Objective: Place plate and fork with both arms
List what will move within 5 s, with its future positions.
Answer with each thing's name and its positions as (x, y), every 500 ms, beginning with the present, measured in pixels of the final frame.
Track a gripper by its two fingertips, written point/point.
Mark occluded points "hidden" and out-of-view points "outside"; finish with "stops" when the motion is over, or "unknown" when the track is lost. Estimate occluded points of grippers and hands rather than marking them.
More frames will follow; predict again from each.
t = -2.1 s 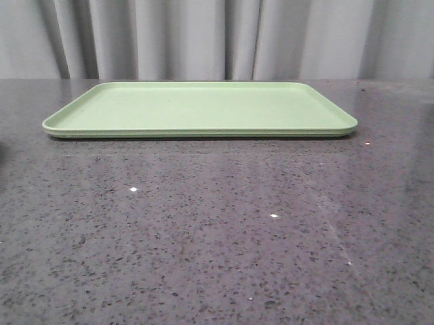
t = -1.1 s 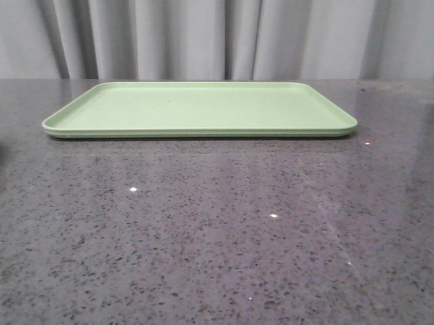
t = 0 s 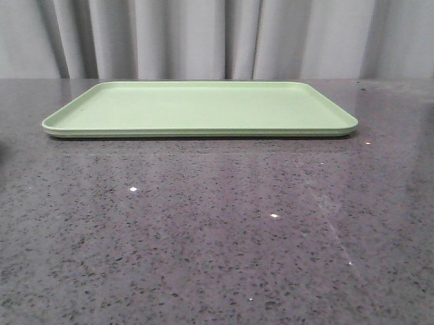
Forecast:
pale pink plate: hidden hidden hidden hidden hidden hidden (3, 131) (32, 87) (68, 32) (167, 45) (205, 65)
yellow fork: hidden hidden hidden hidden hidden hidden hidden hidden (97, 33) (195, 46) (227, 66)
light blue spoon: hidden hidden hidden hidden hidden hidden hidden hidden (71, 30) (172, 44) (206, 64)
robot's left gripper: outside outside outside outside outside outside outside outside outside (121, 33)/(123, 32) (133, 56)/(135, 55)

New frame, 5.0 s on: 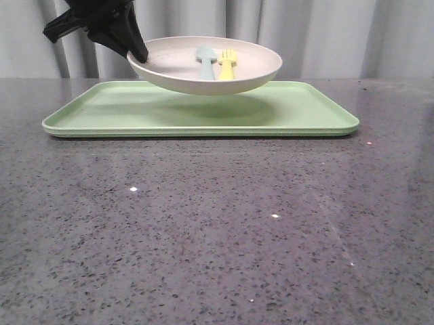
pale pink plate: (205, 65) (208, 79) (212, 93) (213, 98) stops
yellow fork: (227, 66) (228, 81) (230, 95) (232, 99) stops
light blue spoon: (206, 64) (208, 78) (210, 92) (212, 97) stops
robot's left gripper: (133, 56)/(135, 55) (135, 76)/(137, 76) (142, 79)/(146, 77) (132, 74)/(156, 63) (56, 11)/(82, 4) outside outside outside outside stops
robot's right gripper: outside outside outside outside outside outside outside (228, 33)/(269, 37) (226, 69)/(267, 71) (225, 82)/(265, 85) (224, 100)/(263, 101)

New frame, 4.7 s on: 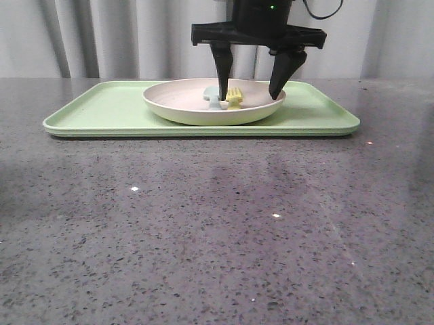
yellow fork: (234, 101) (235, 100) (245, 100) (246, 97) (252, 77) (282, 45) (312, 48) (312, 73) (305, 99) (296, 111) (294, 112)
robot's right gripper: (225, 89)/(265, 91) (224, 102)/(263, 103) (236, 103)/(252, 104) (241, 103)/(247, 104) (240, 90)/(246, 90) (275, 40)/(281, 40) (308, 60)/(314, 60) (310, 73)/(315, 74) (302, 94)/(307, 95) (293, 92)/(314, 97) (307, 54)/(328, 58)

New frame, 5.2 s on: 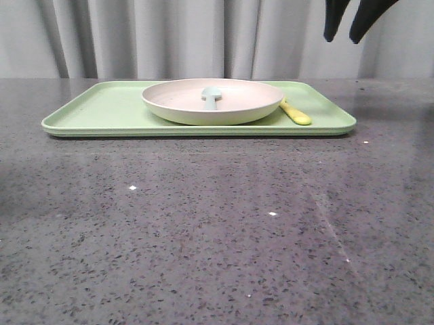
robot's right gripper: (324, 35)/(346, 38) outside outside outside outside outside outside outside outside outside outside

